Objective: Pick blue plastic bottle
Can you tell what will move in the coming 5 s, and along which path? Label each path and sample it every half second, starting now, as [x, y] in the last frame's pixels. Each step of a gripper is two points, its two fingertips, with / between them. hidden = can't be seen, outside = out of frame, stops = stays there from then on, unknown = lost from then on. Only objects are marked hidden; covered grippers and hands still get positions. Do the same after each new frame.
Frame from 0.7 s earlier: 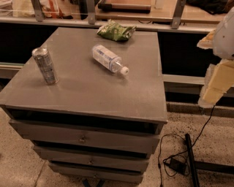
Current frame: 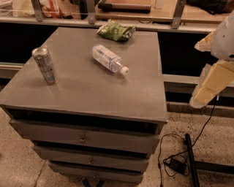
robot gripper: [194, 104]/[196, 47] [165, 112]/[180, 59] [136, 120]/[165, 72] [133, 113]/[164, 67] [128, 104]/[162, 64] [119, 90]/[156, 59] [109, 78]/[144, 52] [106, 76]/[139, 51] [102, 73]/[133, 49] [102, 71]/[127, 51] [108, 68]/[118, 57]

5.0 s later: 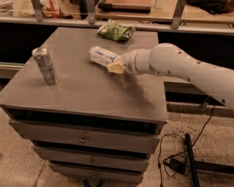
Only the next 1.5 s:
clear plastic bottle with blue and white label: [107, 59] [102, 50] [99, 44] [98, 39]
robot gripper: [108, 68]/[118, 57] [105, 61]/[114, 49] [104, 56]/[112, 42] [104, 51]/[112, 35]

